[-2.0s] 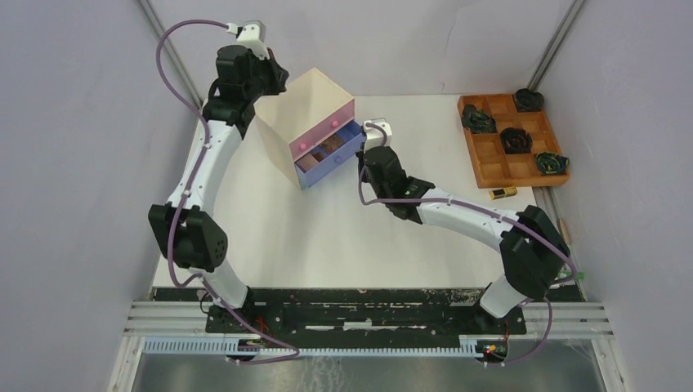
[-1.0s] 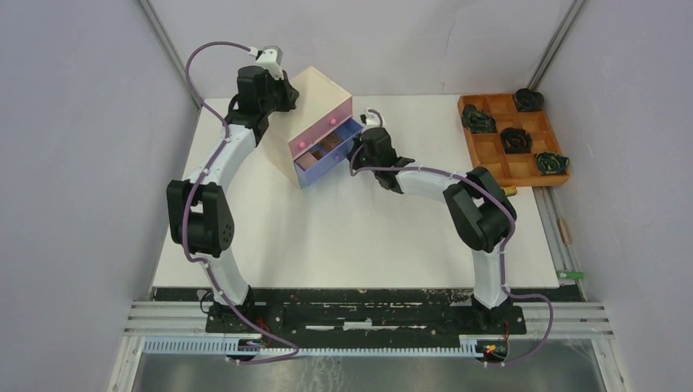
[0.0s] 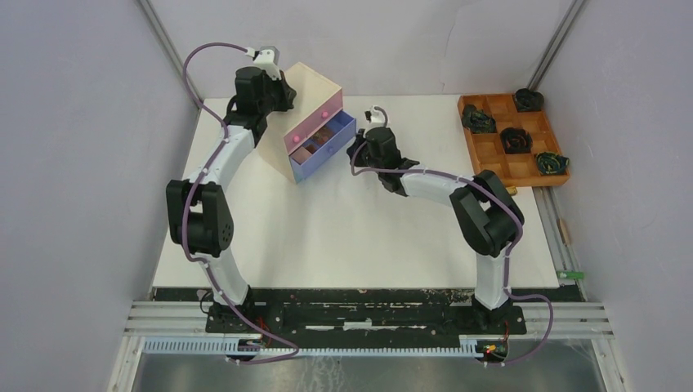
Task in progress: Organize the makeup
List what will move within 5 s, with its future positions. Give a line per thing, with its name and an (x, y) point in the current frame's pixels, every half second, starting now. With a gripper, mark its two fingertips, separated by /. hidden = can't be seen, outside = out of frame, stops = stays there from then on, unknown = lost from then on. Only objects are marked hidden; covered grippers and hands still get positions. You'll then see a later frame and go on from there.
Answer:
small wooden drawer chest: (298, 121) (294, 119) (291, 118) (286, 118) stops
wide purple drawer: (321, 145) (319, 141) (317, 137) (315, 133) (314, 130) stops
robot's right gripper: (350, 148)/(350, 148) (342, 124)/(342, 124) (340, 123)/(340, 123) (334, 119)/(334, 119) (331, 131)/(331, 131) (339, 127)/(339, 127) (325, 105)/(325, 105) (316, 114)/(316, 114) (337, 137)/(346, 138) (322, 147)/(330, 145) (315, 147)/(322, 146)

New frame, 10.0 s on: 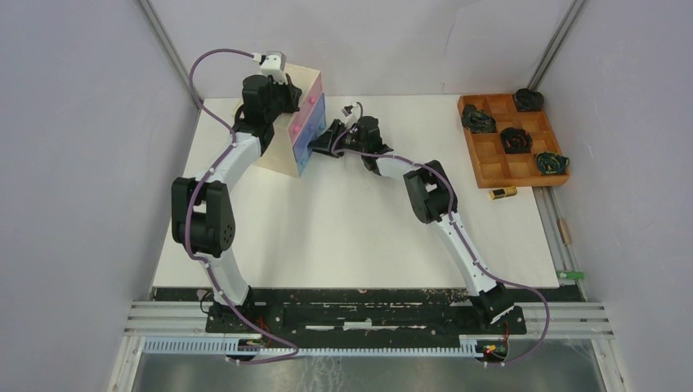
robot's left gripper: (303, 99)/(303, 99) (303, 98)/(303, 98) (302, 99)/(302, 99) (297, 111)/(297, 111) (297, 113)/(297, 113) (302, 119)/(302, 119) (309, 126)/(309, 126) (304, 116)/(304, 116) (291, 108)/(291, 108) (262, 101)/(263, 101) (238, 92)/(239, 91)
robot's right gripper: (307, 145)/(313, 149) (310, 146)/(312, 148) (324, 152)/(325, 153) (344, 136)/(346, 138) (341, 118)/(345, 121) (340, 121)/(344, 123) (340, 125)/(343, 127) (341, 137)/(344, 139) (342, 142)/(345, 144) stops

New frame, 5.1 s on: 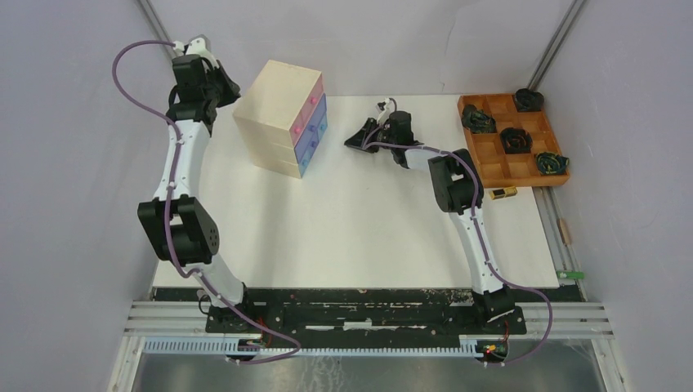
small wooden drawer chest: (283, 118) (283, 118) (284, 119) (291, 121) (305, 124) (314, 126) (316, 128) (320, 134) (316, 148) (314, 162) (314, 166)
wide purple drawer: (310, 130) (310, 130) (311, 131) (321, 132) (335, 134) (345, 135) (348, 138) (351, 145) (343, 166) (338, 183) (337, 186)
small light blue drawer: (323, 127) (323, 127) (324, 127) (330, 127) (341, 129) (349, 130) (352, 133) (356, 140) (358, 161) (357, 179) (356, 183)
robot's left gripper: (237, 88)/(238, 88) (239, 98)/(240, 97) (258, 113)/(258, 113) (278, 126)/(278, 126) (289, 144)/(289, 144) (297, 148)/(297, 148) (298, 150)/(298, 150) (303, 151)/(303, 151) (304, 158)/(304, 158) (301, 170)/(301, 170) (270, 146)/(271, 146)
robot's right gripper: (345, 142)/(348, 144) (344, 131)/(347, 133) (343, 119)/(346, 122) (339, 118)/(342, 120) (345, 119)/(347, 121) (353, 112)/(357, 115) (352, 110)/(355, 113) (354, 124)/(356, 127) (357, 149)/(359, 151) (359, 171)/(361, 173) (368, 154)/(376, 159)

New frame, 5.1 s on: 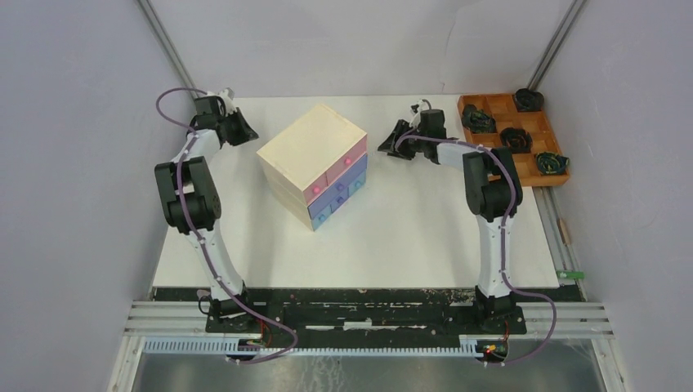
robot's left gripper: (258, 136)/(259, 136) (265, 93)/(269, 92) (302, 121)/(302, 121) (311, 145)/(311, 145) stops
robot's right gripper: (379, 148)/(388, 152) (400, 166)/(413, 170) (393, 195)/(405, 198) (374, 186)/(382, 190) (363, 180)/(369, 185) (355, 183)/(360, 189) (354, 185)/(357, 188) (355, 186)/(357, 187) (367, 196)/(368, 197) (372, 202)/(378, 205) (365, 191)/(369, 195)

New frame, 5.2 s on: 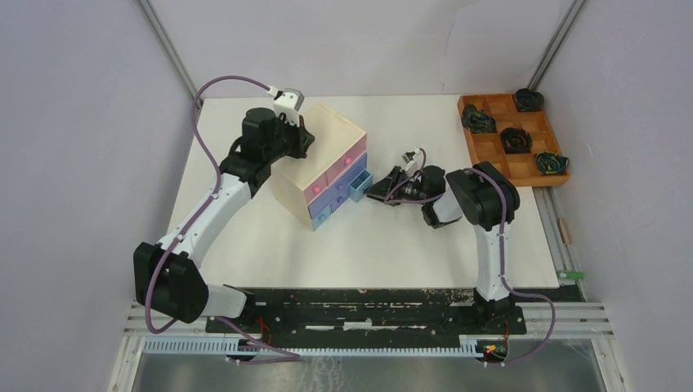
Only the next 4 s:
robot's right gripper: (364, 190)/(368, 194) (363, 187)/(365, 190) (366, 191)/(367, 192) (374, 200)/(375, 201) (379, 205)/(383, 208) (390, 200)/(398, 202) (435, 202)/(455, 210) (458, 194)/(487, 208) (479, 199)/(505, 217)

